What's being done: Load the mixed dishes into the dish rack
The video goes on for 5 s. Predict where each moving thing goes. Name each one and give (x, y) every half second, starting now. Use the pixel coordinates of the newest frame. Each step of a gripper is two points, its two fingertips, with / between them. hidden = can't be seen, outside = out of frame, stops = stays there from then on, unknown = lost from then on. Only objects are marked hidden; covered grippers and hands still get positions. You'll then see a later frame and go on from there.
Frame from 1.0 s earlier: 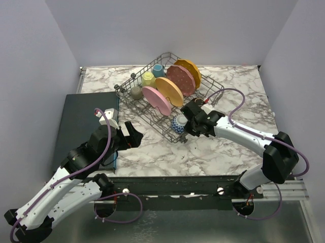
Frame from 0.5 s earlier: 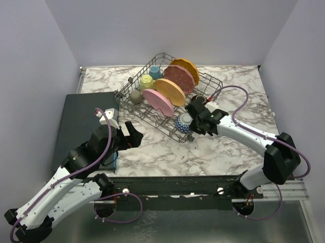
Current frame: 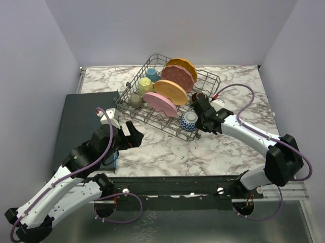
pink plate: (160, 104) (159, 114) (161, 117) (163, 118) (168, 119) stops
mustard scalloped plate: (181, 71) (179, 71) (178, 70) (176, 69) (173, 68) stops
blue mug: (152, 75) (150, 77) (149, 78) (148, 80) (146, 82) stops
yellow-green mug: (146, 87) (145, 90) (145, 92) (145, 93) (146, 96) stops
grey cup: (136, 101) (136, 104) (138, 106) (138, 108) (140, 112) (142, 114) stops
blue and white patterned bowl: (189, 121) (193, 120) (194, 119) (196, 117) (199, 114) stops
dark brown bowl: (200, 100) (200, 98) (200, 97) (200, 95) (199, 92) stops
robot's right gripper: (201, 126)/(201, 126) (205, 123)/(205, 124) (207, 122)/(211, 123) (210, 119)/(214, 121) (214, 116)/(219, 118) (215, 113)/(220, 115) (216, 111)/(222, 113) (215, 108)/(221, 110) (207, 113)/(207, 113) (187, 129)/(187, 129) (178, 138)/(178, 138)

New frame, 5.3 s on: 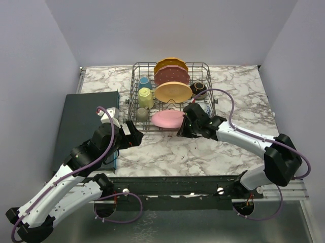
pink plate: (171, 119) (170, 117) (171, 113) (171, 109) (171, 107) stops
robot's left gripper: (124, 136)/(142, 134) (124, 136)/(142, 133) (124, 136)/(142, 133) (124, 136)/(142, 133) (124, 136)/(142, 133) (124, 136)/(142, 133) (124, 136)/(142, 133) (124, 136)/(142, 133) (123, 135)/(141, 133) (123, 134)/(140, 131) (120, 126)/(138, 124)
robot's right gripper: (178, 134)/(178, 134) (179, 132)/(179, 132) (177, 122)/(177, 122) (177, 113)/(177, 113) (179, 106)/(179, 106) (180, 103)/(180, 103) (179, 104)/(179, 104) (180, 105)/(183, 105) (182, 106)/(188, 107) (193, 106)/(202, 106) (206, 109)/(217, 108)

